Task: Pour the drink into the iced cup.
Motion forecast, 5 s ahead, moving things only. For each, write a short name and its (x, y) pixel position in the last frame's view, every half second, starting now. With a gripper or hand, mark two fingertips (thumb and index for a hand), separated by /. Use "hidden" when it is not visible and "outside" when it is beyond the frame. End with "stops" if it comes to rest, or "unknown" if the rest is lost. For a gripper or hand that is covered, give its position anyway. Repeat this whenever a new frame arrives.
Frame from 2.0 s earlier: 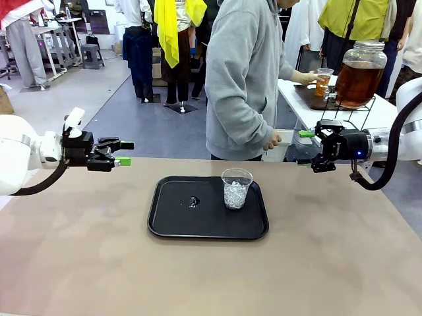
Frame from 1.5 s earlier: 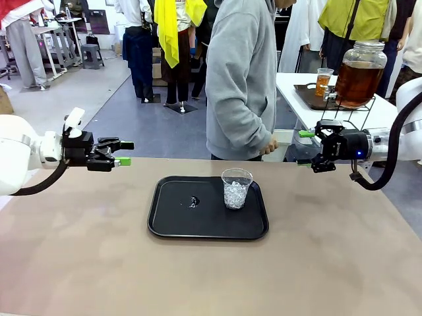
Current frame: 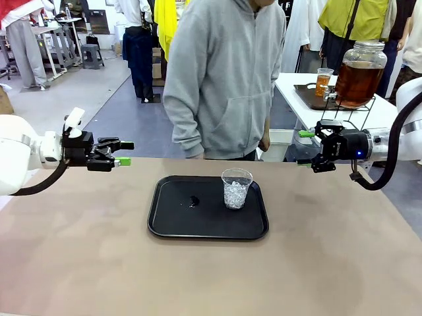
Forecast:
hand on the left: (202, 164)/(196, 171) (210, 159)/(209, 167) (218, 154)/(222, 164) (228, 153)/(235, 167) (232, 157)/(237, 171) (232, 156)/(237, 171) (230, 156)/(236, 170) (229, 155)/(235, 169) stops
hand on the right: (261, 146)/(264, 151) (263, 150)/(266, 154) (265, 154)/(268, 158) (267, 157)/(271, 161) stops
robot's right gripper: (298, 162)/(299, 136) (298, 162)/(299, 136) (298, 162)/(299, 136) (298, 162)/(299, 136) (298, 162)/(299, 136) (298, 162)/(299, 136) (295, 158)/(299, 134) (288, 145)/(299, 133) (289, 145)/(298, 134) (288, 136)/(297, 136) (282, 146)/(289, 159)

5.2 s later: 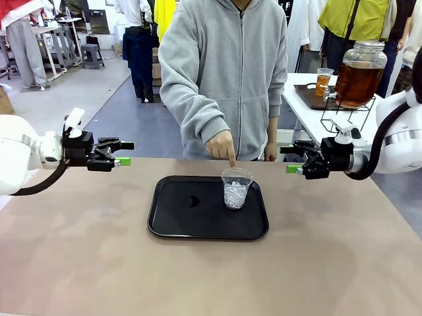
hand on the left: (228, 153)/(233, 168) (229, 153)/(235, 167) (229, 154)/(235, 168) (229, 155)/(235, 169) (230, 156)/(236, 170) (231, 157)/(237, 171) (219, 156)/(222, 167) (192, 153)/(189, 158) (177, 158)/(174, 162) (176, 162)/(171, 167) (171, 165)/(166, 171)
hand on the right: (266, 158)/(270, 162) (266, 158)/(270, 162) (265, 158)/(269, 162) (265, 158)/(269, 162) (265, 158)/(269, 162) (265, 158)/(269, 162) (266, 158)/(270, 162) (266, 159)/(270, 163) (264, 159)/(268, 164) (259, 160)/(263, 165) (253, 160)/(257, 165)
robot's right gripper: (281, 151)/(287, 167) (281, 154)/(285, 171) (280, 155)/(284, 172) (266, 170)/(271, 187) (260, 176)/(265, 193) (252, 176)/(256, 192) (246, 182)/(251, 197) (243, 183)/(248, 199) (238, 186)/(243, 202) (231, 186)/(237, 202) (226, 185)/(231, 201)

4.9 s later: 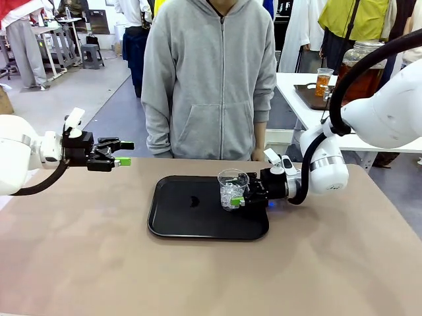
clear plastic cup with ice: (232, 189) (231, 188) (229, 184) (229, 151) stops
hand on the left: (171, 165)/(167, 171) (169, 165)/(164, 171) (168, 165)/(164, 171) (169, 165)/(165, 171) (175, 165)/(171, 171) (184, 161)/(180, 167) (202, 148)/(199, 154) (235, 110)/(228, 116) (248, 129)/(219, 132) (245, 135)/(224, 134) (245, 136)/(228, 134)
robot's right gripper: (227, 185)/(232, 201) (225, 186)/(227, 197) (223, 180)/(226, 190) (221, 147)/(225, 156) stops

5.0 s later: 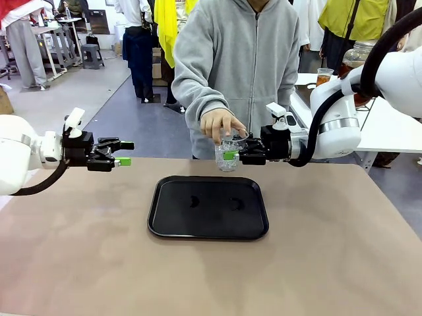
clear plastic cup with ice: (229, 148) (230, 148) (231, 147) (227, 146) (225, 145) (225, 145) (220, 145) (222, 141) (269, 119) (299, 109) (310, 109)
hand on the left: (245, 136)/(228, 134) (245, 136)/(229, 135) (246, 136)/(230, 135) (241, 135)/(226, 135) (238, 134)/(224, 134) (238, 133)/(224, 133) (234, 133)/(219, 133) (233, 129)/(226, 131) (282, 109)/(279, 114) (320, 88)/(319, 96) (334, 76)/(332, 83)
hand on the right: outside outside outside outside (272, 158)/(276, 161) (272, 158)/(276, 161) (270, 157)/(274, 160) (265, 153)/(270, 155) (277, 122)/(283, 120) (294, 108)/(298, 103) (307, 108)/(310, 102)
robot's right gripper: (221, 146)/(225, 155) (221, 146)/(225, 155) (223, 145)/(228, 156) (244, 140)/(249, 152) (282, 146)/(289, 160) (289, 154)/(297, 169) stops

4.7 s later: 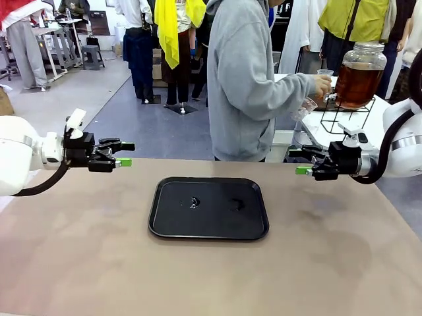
clear plastic cup with ice: (304, 109) (315, 109) (320, 113) (321, 113) (320, 113) (320, 113) (319, 113) (319, 113) (318, 112) (317, 111) (315, 111)
hand on the left: (330, 80)/(329, 88) (336, 72)/(334, 80) (334, 81)/(333, 88) (336, 80)/(335, 88) (338, 81)/(336, 89) (340, 83)/(337, 90) (342, 84)/(338, 92) (341, 83)/(338, 92) (337, 83)/(335, 91) (333, 83)/(332, 90) (334, 86)/(333, 93)
hand on the right: (301, 109)/(304, 103) (311, 108)/(315, 102) (316, 112)/(320, 107) (316, 112)/(321, 107) (316, 112)/(321, 107) (315, 112)/(320, 107) (315, 112)/(320, 107) (314, 112)/(319, 107) outside outside outside

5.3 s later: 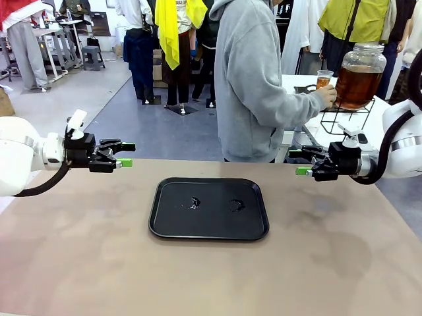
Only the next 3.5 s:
clear plastic cup with ice: hidden (317, 81) (323, 89) (326, 93) (328, 96) stops
hand on the left: (334, 90)/(334, 98) (316, 114)/(315, 121) (305, 126)/(304, 133) (300, 130)/(297, 137) (297, 132)/(294, 138) (293, 135)/(291, 141) (291, 137)/(288, 143) (290, 137)/(287, 143)
hand on the right: outside (318, 80)/(322, 74) (326, 87)/(330, 81) (327, 91)/(333, 86) (326, 93)/(333, 88) outside outside outside

